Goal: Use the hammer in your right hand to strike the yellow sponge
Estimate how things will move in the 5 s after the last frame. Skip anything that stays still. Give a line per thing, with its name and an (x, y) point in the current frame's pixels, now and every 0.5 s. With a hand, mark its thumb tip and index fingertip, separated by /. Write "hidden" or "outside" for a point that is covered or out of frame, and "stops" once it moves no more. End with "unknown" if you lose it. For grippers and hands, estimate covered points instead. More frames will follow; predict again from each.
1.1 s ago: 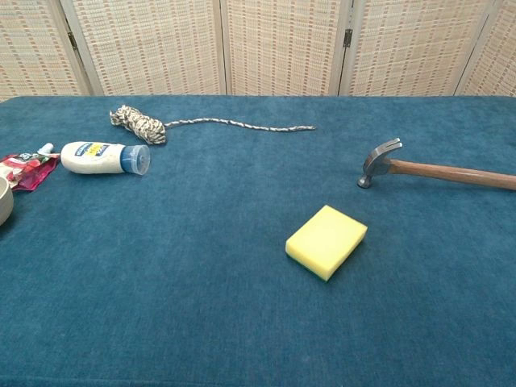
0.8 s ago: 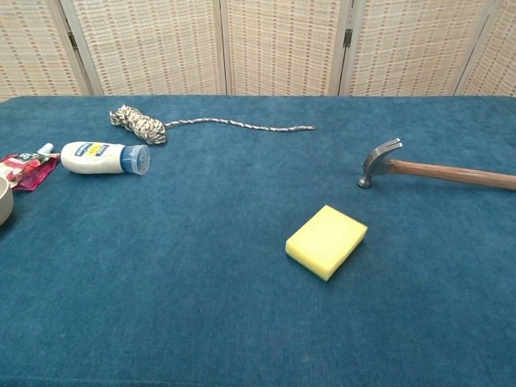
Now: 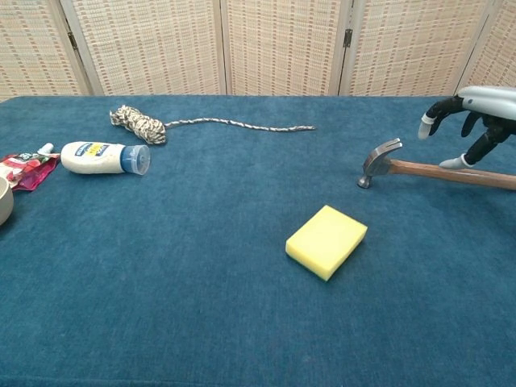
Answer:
claw hammer with wooden handle: (437, 171) (437, 171) (437, 171) (437, 171) (438, 167) (438, 159) (440, 159) (426, 171) (400, 190) (402, 192) (417, 181)
right robot hand: (442, 164)/(422, 135) (421, 173)/(407, 159) (410, 176)/(401, 179) (410, 176)/(403, 182) (415, 173)/(409, 181) (423, 168)/(416, 176) (425, 168)/(417, 177) (407, 181)/(398, 192) (378, 202)/(368, 214) (378, 204)/(369, 217) (393, 191)/(384, 203)

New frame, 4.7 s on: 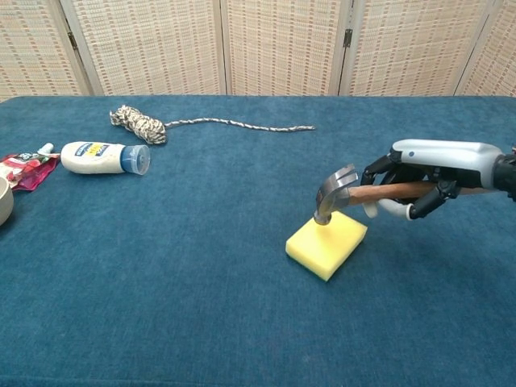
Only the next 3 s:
claw hammer with wooden handle: (406, 190) (424, 175) (420, 194) (418, 201) (422, 163) (431, 207) (431, 207)
right robot hand: (381, 202)/(373, 214) (401, 184)/(392, 195) (397, 204)/(388, 216) (394, 211)/(387, 223) (399, 169)/(390, 178) (415, 172)/(392, 106) outside

